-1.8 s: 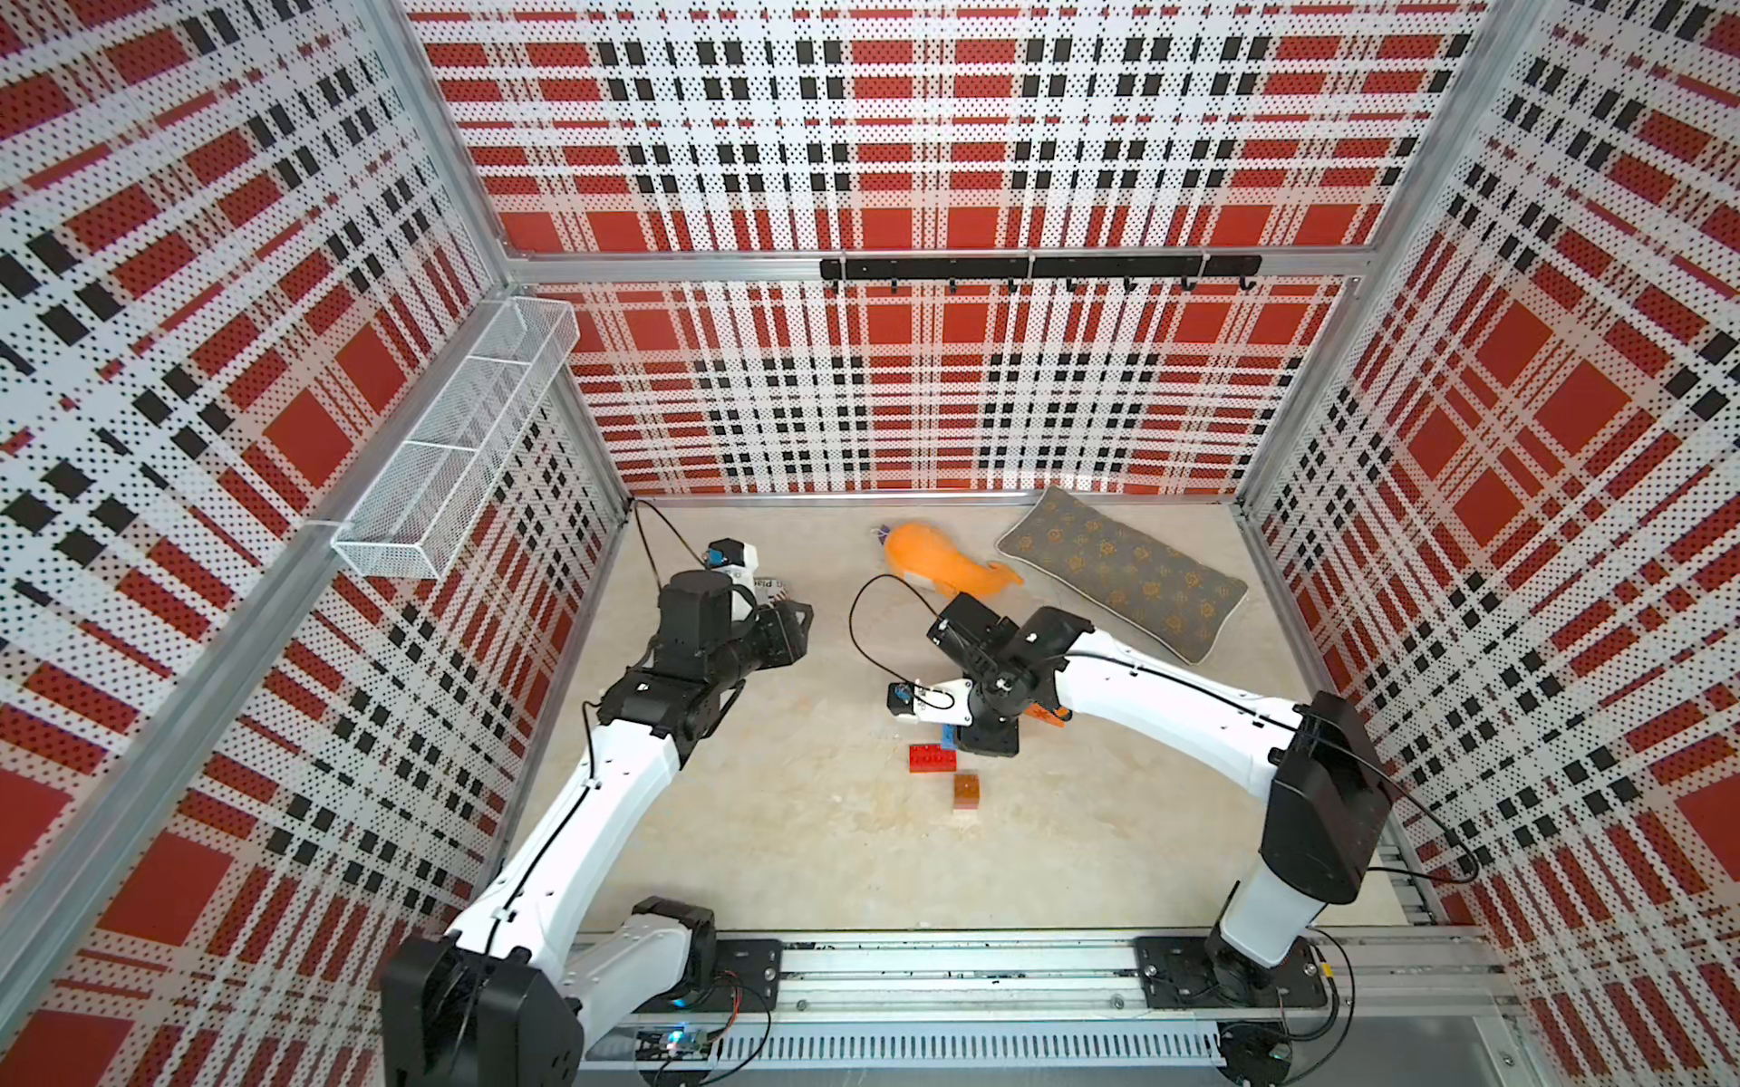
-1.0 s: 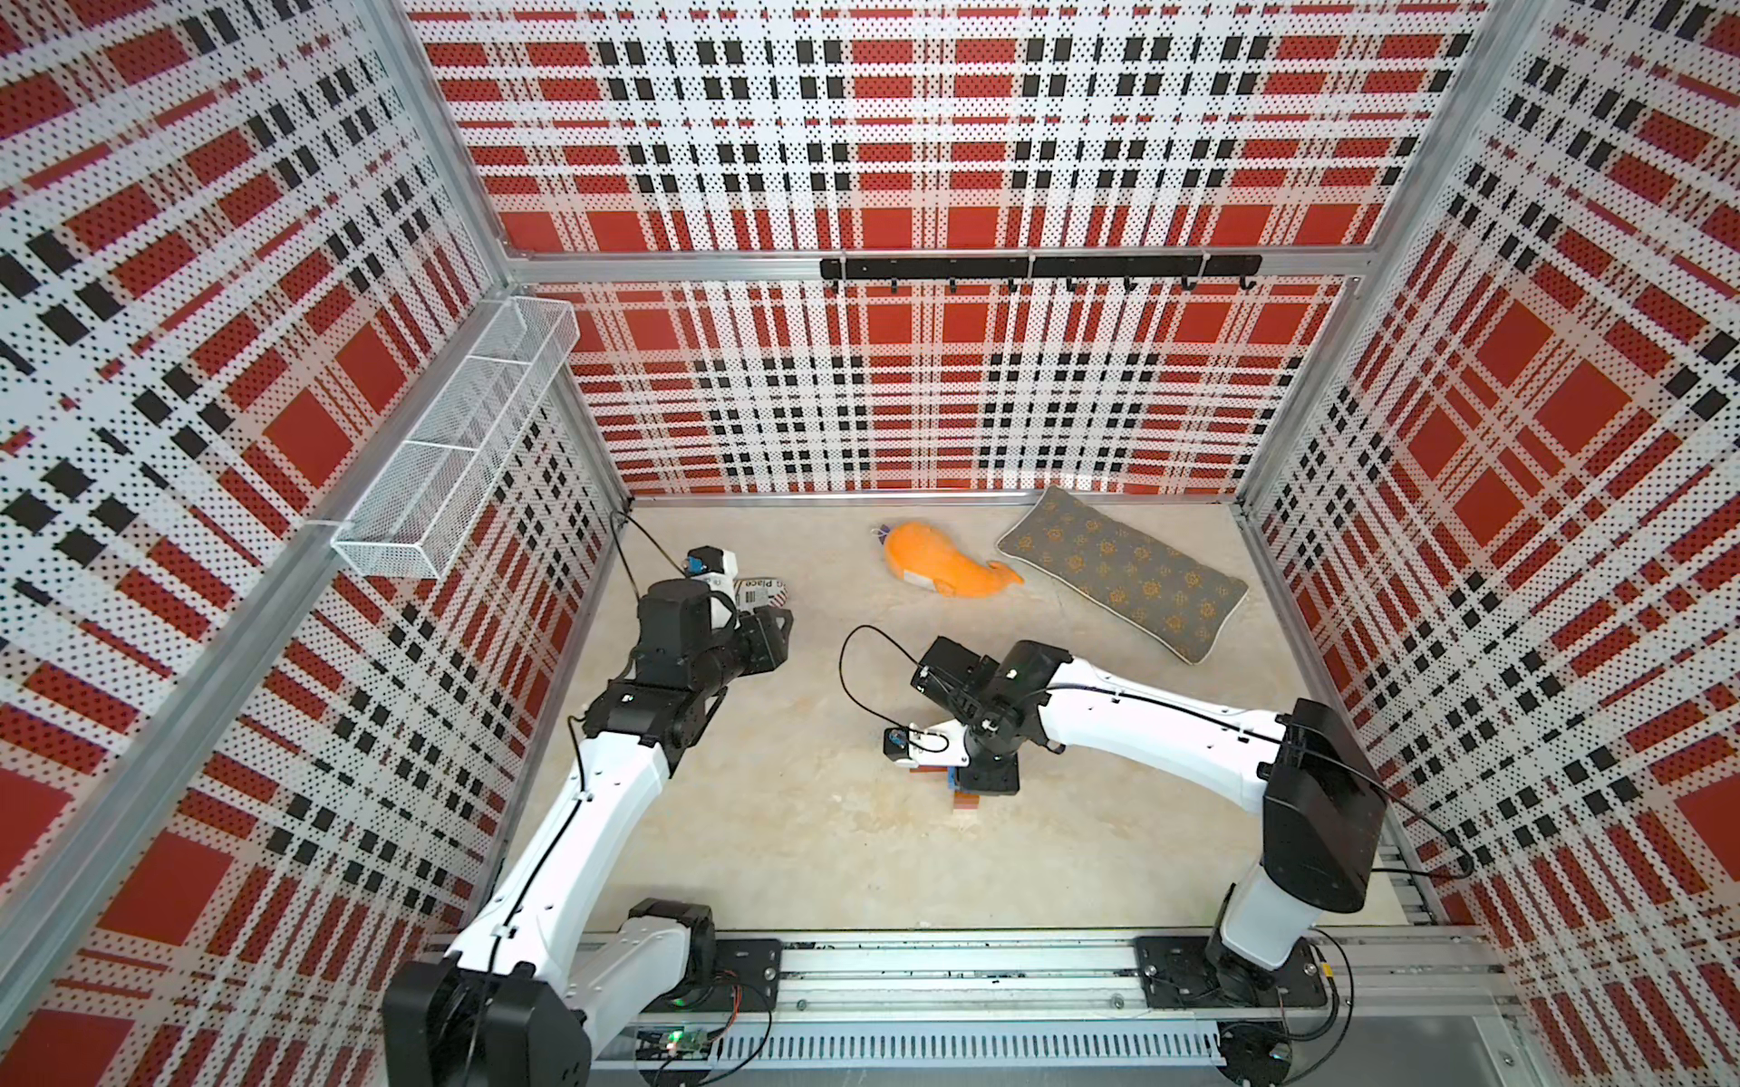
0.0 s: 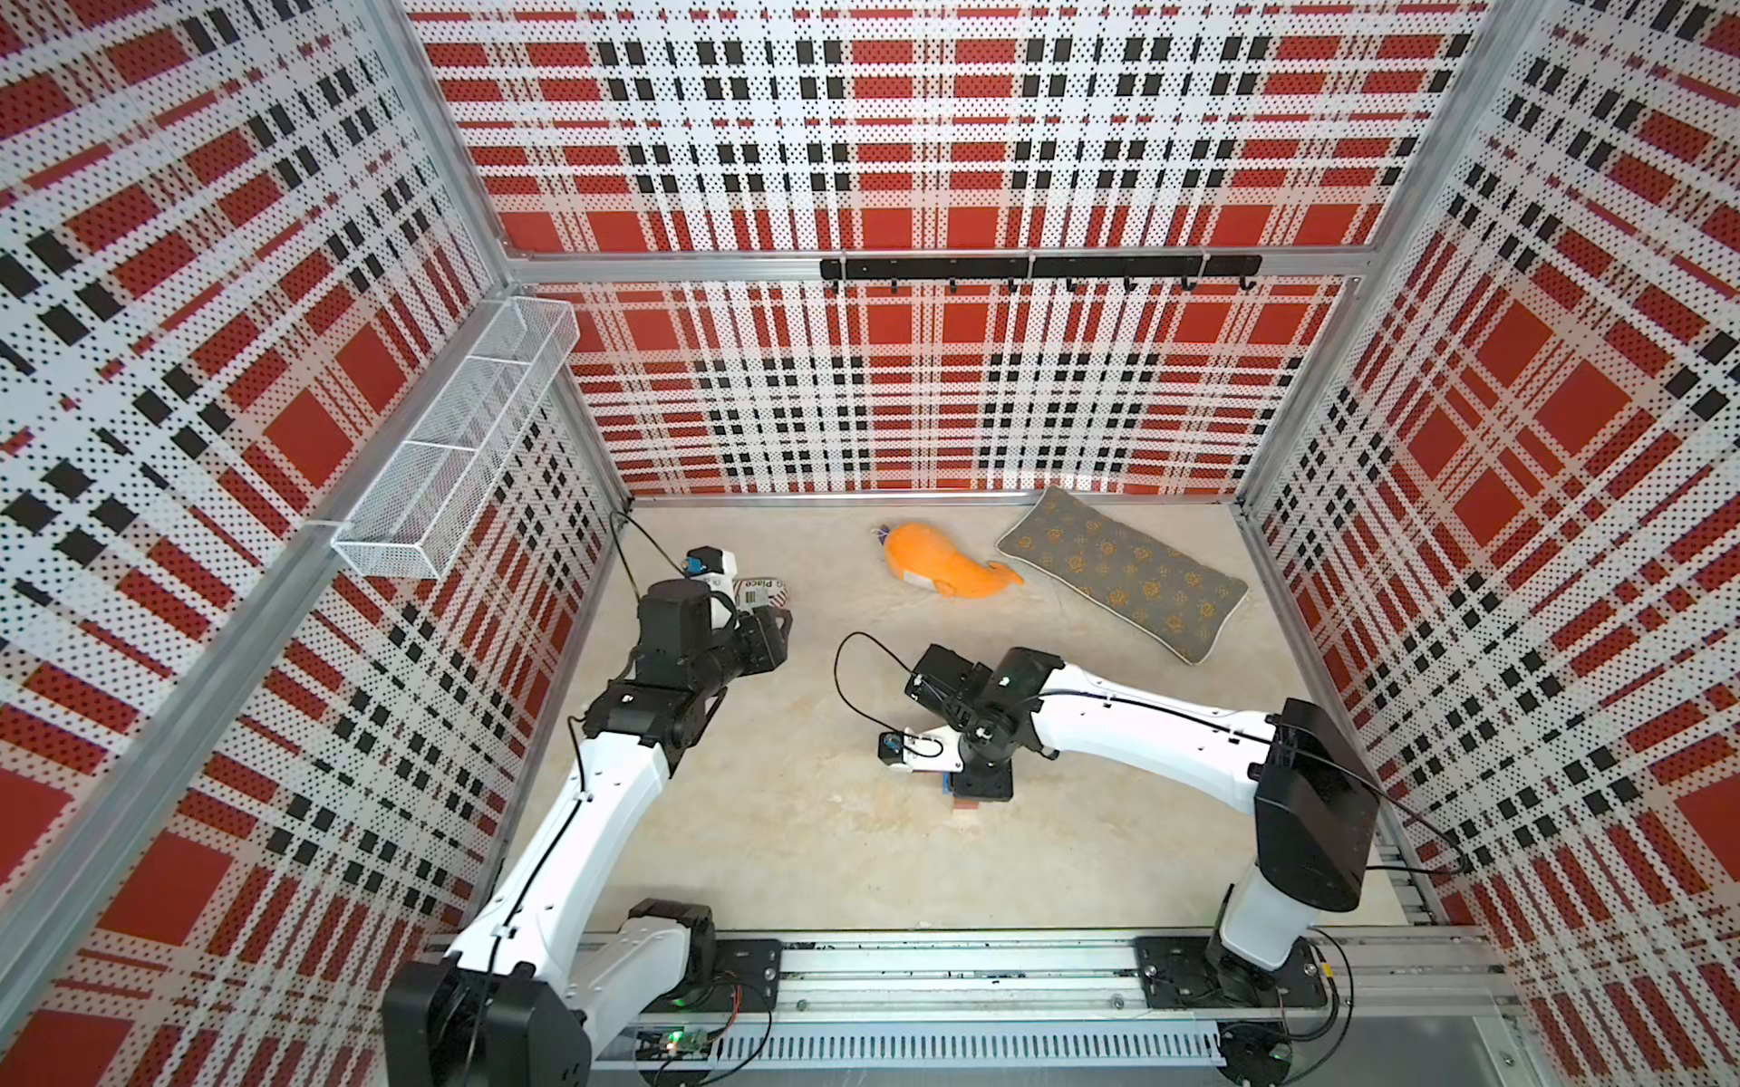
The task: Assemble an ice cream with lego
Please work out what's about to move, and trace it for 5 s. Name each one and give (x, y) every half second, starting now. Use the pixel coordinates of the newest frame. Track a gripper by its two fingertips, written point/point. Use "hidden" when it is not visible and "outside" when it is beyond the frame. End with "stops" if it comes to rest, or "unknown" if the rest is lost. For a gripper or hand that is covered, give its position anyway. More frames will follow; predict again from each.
robot's left gripper: (756, 623)/(790, 617) (756, 625)/(790, 618) (756, 625)/(790, 618) (757, 625)/(790, 618) (757, 625)/(790, 618) (758, 625)/(791, 619) (758, 625)/(791, 619) (811, 601)/(846, 605) (885, 645)/(905, 673) (913, 708)/(919, 741) (921, 743)/(924, 777)
robot's right gripper: (965, 792)/(965, 768) (966, 794)/(966, 769) (966, 794)/(966, 769) (964, 796)/(964, 772) (965, 794)/(965, 770) (974, 789)/(974, 765) (975, 803)/(975, 757) (974, 780)/(978, 728) (1027, 705)/(1059, 659) stops

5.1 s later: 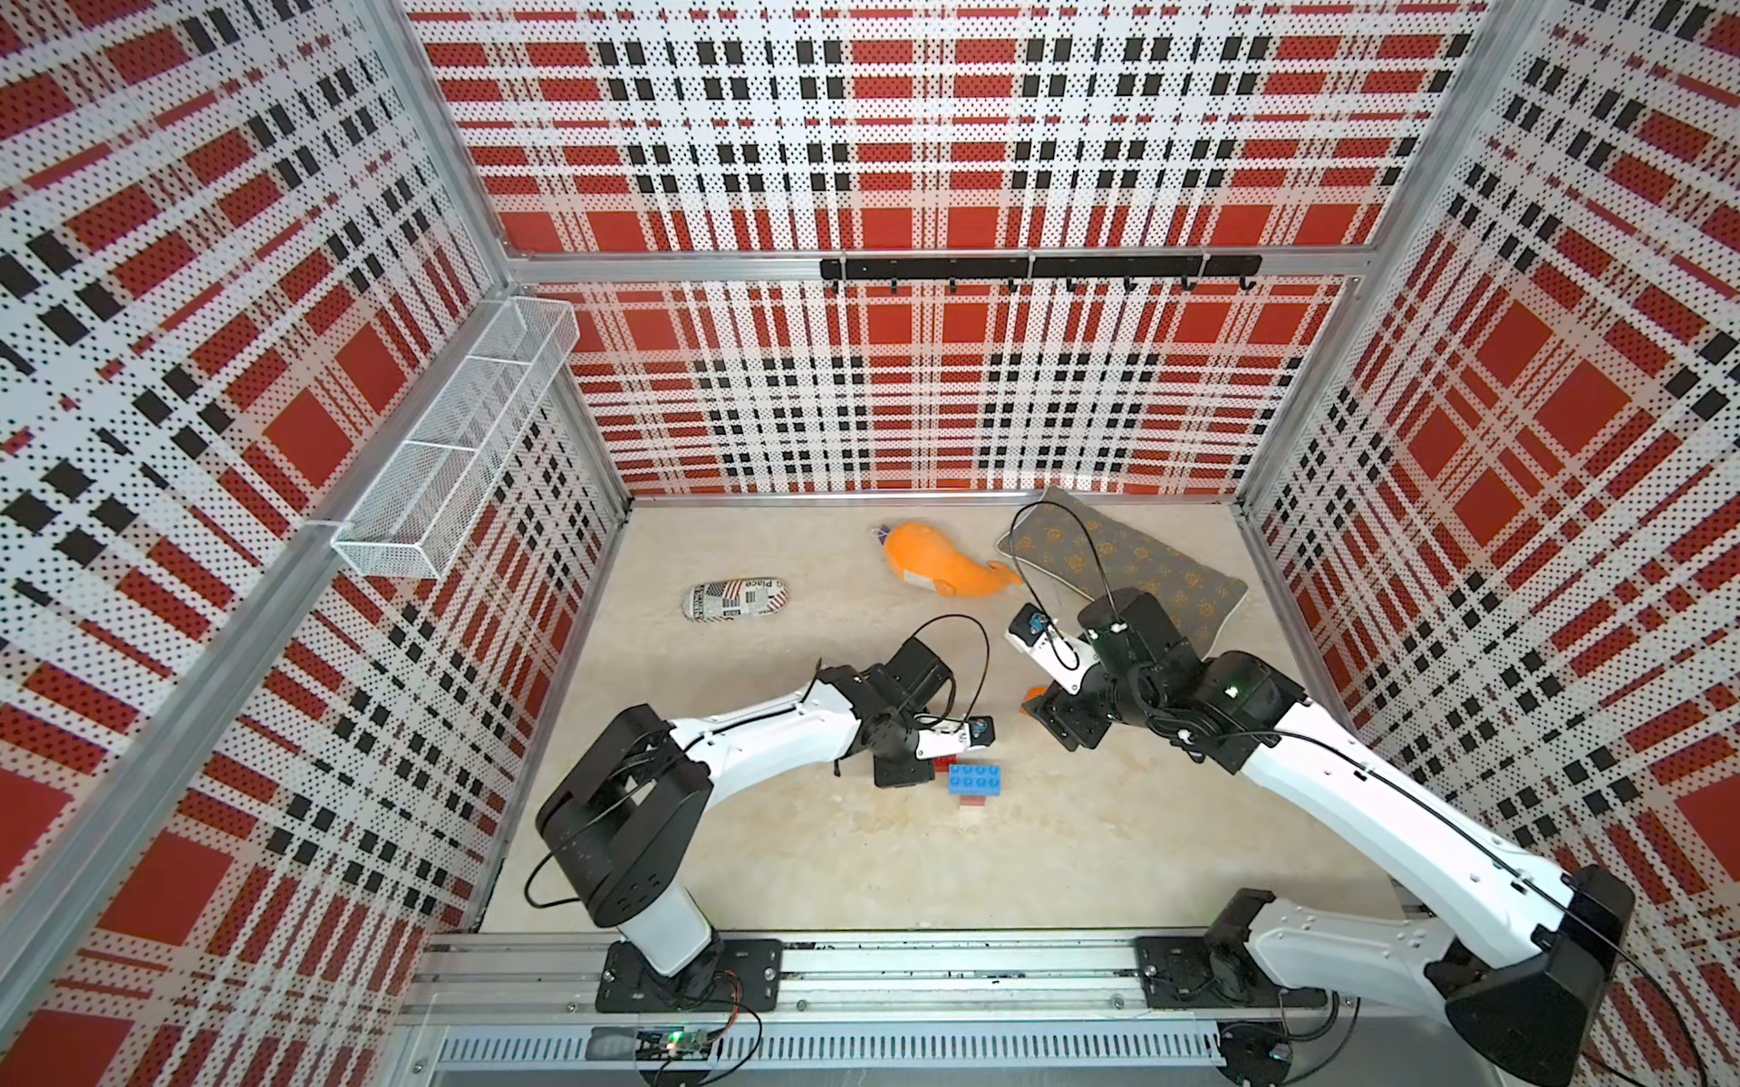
red lego brick: (932, 758) (935, 758) (935, 755) (936, 753) (939, 752) (941, 750) (941, 750) hidden hidden hidden (984, 774)
robot's left gripper: (921, 744)/(924, 778) (922, 738)/(925, 773) (924, 741)/(927, 775) (930, 741)/(933, 771) (931, 739)/(934, 768) (934, 741)/(937, 766) (931, 738)/(934, 761) (882, 656)/(890, 679) (954, 697)/(956, 724) (978, 738)/(976, 767) (980, 755)/(979, 783)
robot's right gripper: (1027, 707)/(1061, 661) (1025, 710)/(1058, 664) (1024, 712)/(1056, 666) (1024, 716)/(1056, 669) (1023, 716)/(1056, 669) (1022, 717)/(1054, 670) (1023, 718)/(1054, 672) (1034, 707)/(1068, 664) (1100, 659)/(1147, 633) (1116, 651)/(1165, 629) (1115, 652)/(1164, 631)

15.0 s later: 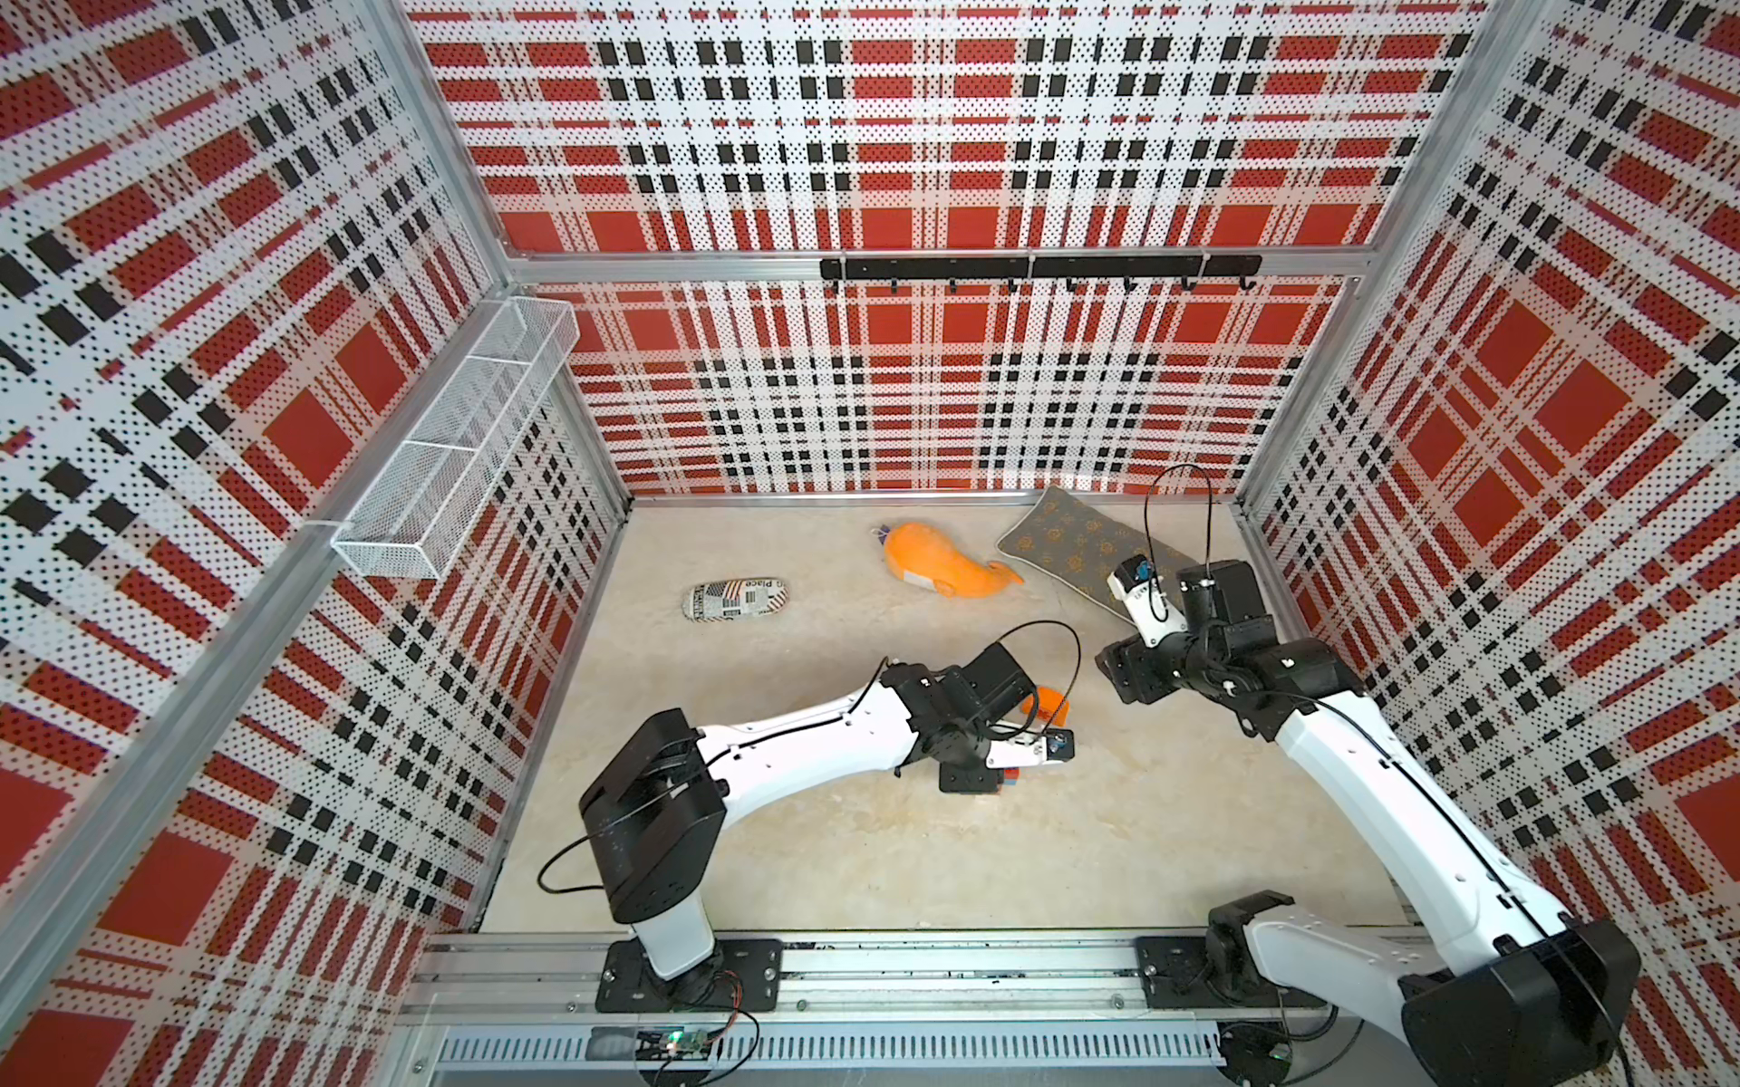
orange lego brick: (1044, 704) (1044, 704) (1044, 704) (1044, 704) (1044, 704) (1044, 704) (1044, 704) (1044, 704) (1036, 704) (1012, 697) (990, 719)
robot's left gripper: (988, 755)/(988, 781) (989, 749)/(989, 775) (982, 739)/(982, 780) (985, 718)/(984, 795) (977, 681)/(986, 763) (810, 576)/(878, 616) (766, 570)/(833, 585) (766, 570)/(832, 585) (767, 570)/(833, 586) (754, 564)/(821, 578) (746, 561)/(814, 574)
robot's right gripper: (1099, 661)/(1144, 639) (1099, 661)/(1144, 639) (1099, 661)/(1144, 639) (1099, 661)/(1144, 639) (1083, 683)/(1125, 659) (1043, 717)/(1072, 681) (1042, 724)/(1065, 689) (1041, 714)/(1056, 692) (1037, 711)/(1048, 694) (1004, 691)/(1012, 669) (992, 740)/(994, 715)

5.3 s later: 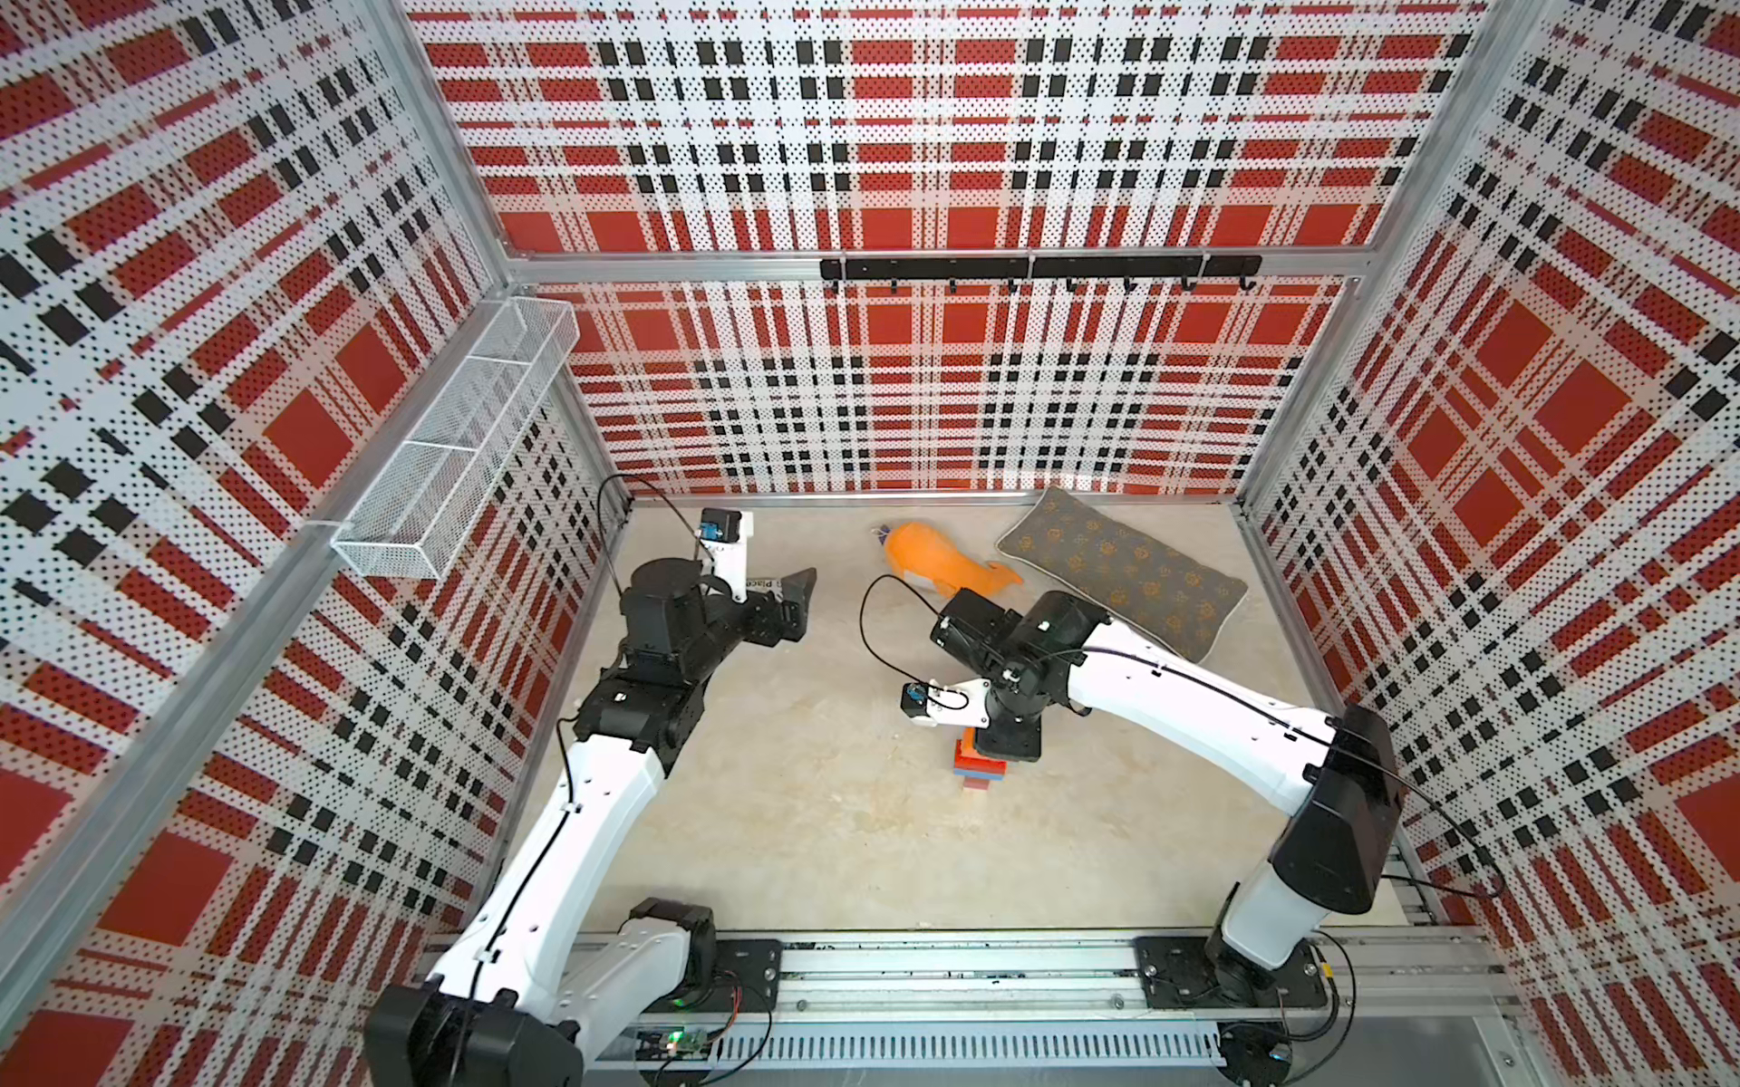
blue lego brick: (979, 766) (979, 766) (979, 766) (979, 766) (979, 766) (979, 766) (979, 766) (980, 767) (1004, 779) (1023, 780) (1030, 774)
red lego brick: (979, 755) (979, 755) (979, 755) (979, 755) (979, 755) (979, 755) (979, 755) (980, 756) (993, 772) (1008, 774) (1017, 766)
small brown, pink and white lego stack: (976, 780) (976, 780) (976, 780) (976, 780) (976, 780) (976, 780) (976, 780) (978, 781) (1014, 791) (1040, 790) (1047, 783)
robot's right gripper: (992, 753)/(994, 727) (990, 757)/(991, 730) (986, 757)/(987, 732) (985, 758)/(986, 732) (984, 756)/(987, 731) (983, 759)/(986, 734) (982, 761)/(985, 735) (976, 764)/(979, 739) (947, 759)/(950, 734) (989, 777)/(992, 752) (989, 756)/(993, 731)

